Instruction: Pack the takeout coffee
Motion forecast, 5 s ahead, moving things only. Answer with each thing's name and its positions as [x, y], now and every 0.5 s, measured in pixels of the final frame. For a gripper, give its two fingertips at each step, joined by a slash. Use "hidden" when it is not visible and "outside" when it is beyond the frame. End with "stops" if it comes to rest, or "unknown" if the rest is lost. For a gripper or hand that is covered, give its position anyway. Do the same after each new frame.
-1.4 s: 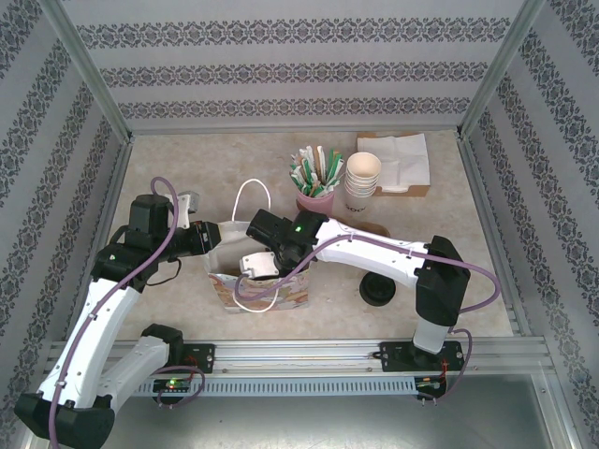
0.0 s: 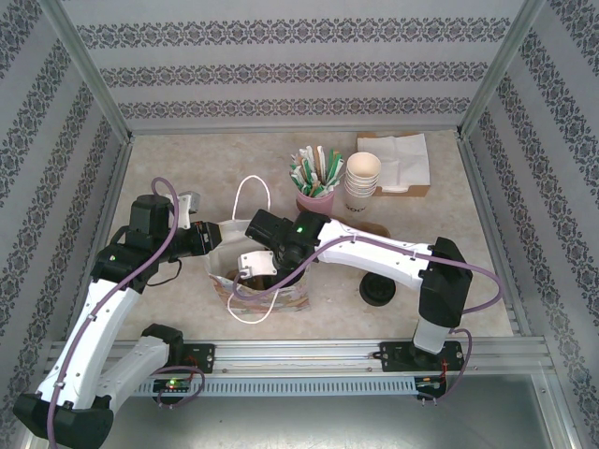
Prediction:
patterned paper bag: [257, 264] [257, 263] [257, 262] [257, 261] [256, 260] [254, 259] [253, 259] [252, 257] stops
robot's left gripper: [215, 233]/[220, 233] [217, 233]/[222, 232] [219, 231]/[222, 231] [219, 228]/[221, 228] [218, 227]/[220, 228] [217, 227]/[220, 228] [217, 227]/[219, 227] [216, 226]/[219, 226] [218, 221]/[222, 221] [217, 219]/[224, 220] [212, 215]/[231, 217]
robot's right gripper: [278, 296]/[272, 262] [273, 293]/[270, 260] [262, 287]/[264, 254] [258, 282]/[261, 252] [254, 274]/[258, 250] [256, 273]/[261, 248] [263, 268]/[267, 242] [274, 267]/[279, 239] [292, 252]/[302, 222] [310, 224]/[328, 200] [349, 175]/[375, 165]

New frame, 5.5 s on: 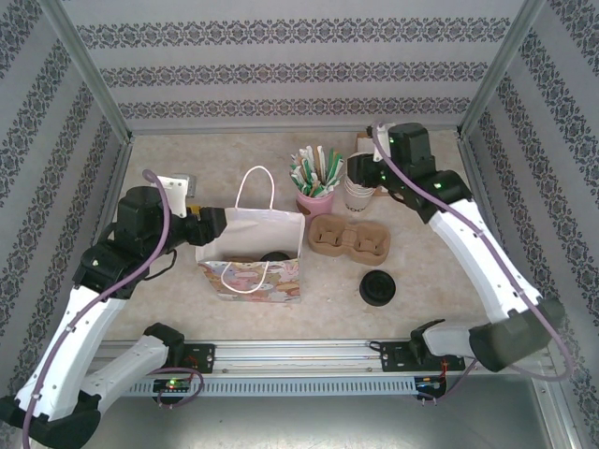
white wrapped straw: [309, 171] [309, 171] [309, 171] [309, 171] [309, 171] [312, 170] [329, 167] [342, 154] [305, 186] [260, 222] [242, 232]
robot's right gripper: [350, 164]/[365, 161] [316, 163]/[324, 160] [308, 175]/[317, 169] [309, 175]/[318, 169] [311, 174]/[316, 171] [317, 170]/[318, 169] [336, 145]/[337, 144] [375, 145]/[376, 144] [327, 211]/[327, 210] [270, 213]/[270, 212] [240, 222]/[243, 218]

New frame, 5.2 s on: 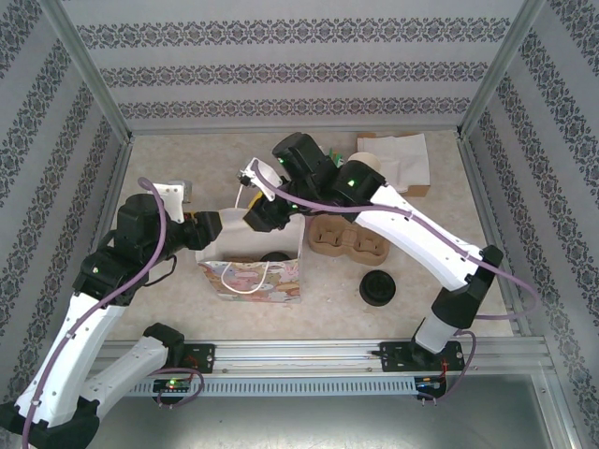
robot's right gripper: [244, 221]/[250, 211] [322, 161]/[333, 153] [416, 163]/[428, 168] [421, 144]/[434, 149] [421, 149]/[434, 155] [420, 153]/[432, 157] [418, 155]/[429, 159] [416, 158]/[427, 164] [420, 156]/[425, 158] [423, 154]/[426, 155] [402, 152]/[417, 158]

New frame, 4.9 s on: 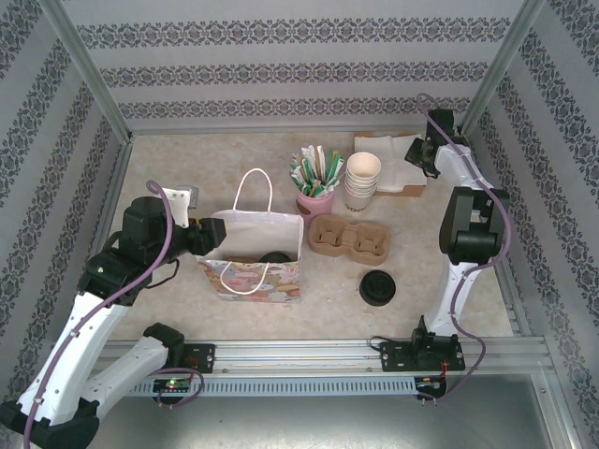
white napkin: [391, 162] [391, 162] [390, 161] [389, 161] [395, 151] [397, 134] [390, 89] [292, 130] [245, 190] [243, 215] [241, 228]
robot's left gripper: [206, 222]/[223, 224] [206, 223]/[223, 224] [205, 223]/[222, 224] [205, 223]/[222, 225] [205, 223]/[222, 225] [205, 223]/[222, 225] [201, 224]/[219, 226] [196, 223]/[214, 224] stops
robot's right gripper: [412, 155]/[424, 161] [390, 153]/[405, 157] [391, 159]/[404, 162] [393, 164]/[401, 166] [397, 161]/[399, 161] [409, 130]/[410, 130] [400, 95]/[401, 95] [306, 143]/[307, 142] [258, 196]/[258, 195] [258, 231]/[259, 230] [257, 236]/[257, 235]

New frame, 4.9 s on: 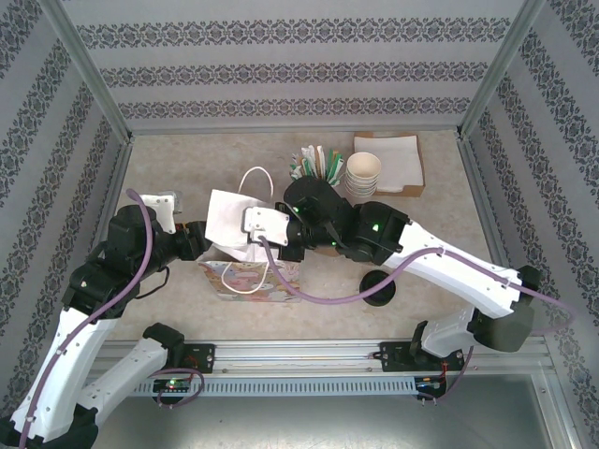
white napkin: [241, 226] [241, 232] [240, 237] [239, 239] [239, 240] stops
robot's left gripper: [194, 227]/[211, 226] [193, 227]/[210, 226] [193, 227]/[211, 226] [194, 227]/[211, 226] [194, 226]/[209, 226] [194, 226]/[206, 226] [195, 227]/[205, 226] [195, 226]/[201, 225] [184, 226]/[188, 226] stops
robot's right gripper: [258, 237]/[258, 236] [250, 240]/[251, 239] [246, 241]/[246, 240] [244, 241]/[245, 240] [242, 243]/[242, 242] [240, 248]/[241, 242] [237, 238]/[240, 228] [223, 228]/[226, 221] [205, 225]/[212, 218] [200, 225]/[207, 218] [209, 233]/[215, 228]

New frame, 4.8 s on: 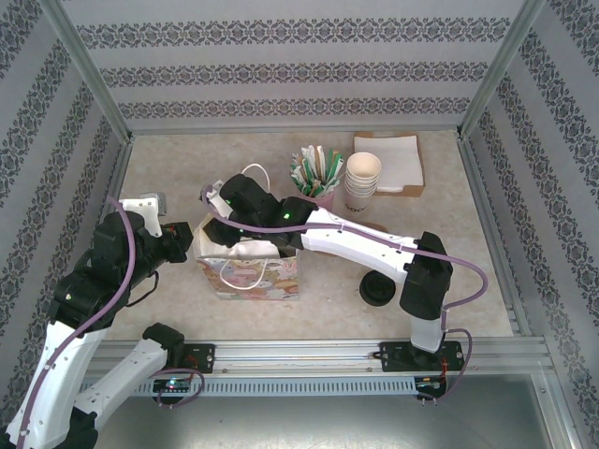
robot's left gripper: [184, 227]/[188, 226] [186, 228]/[191, 227] [196, 229]/[200, 229] [208, 232]/[217, 231] [170, 197]/[207, 197] [128, 190]/[168, 175] [138, 229]/[169, 214] [134, 226]/[166, 211] [150, 219]/[182, 209] [161, 216]/[193, 209] [164, 211]/[196, 206]
robot's right gripper: [207, 230]/[212, 225] [211, 237]/[217, 231] [213, 233]/[219, 227] [255, 197]/[264, 188] [351, 180]/[382, 168] [420, 184]/[461, 192] [417, 207]/[452, 216] [410, 212]/[443, 218] [404, 210]/[436, 214] [394, 201]/[426, 202] [388, 203]/[419, 204]

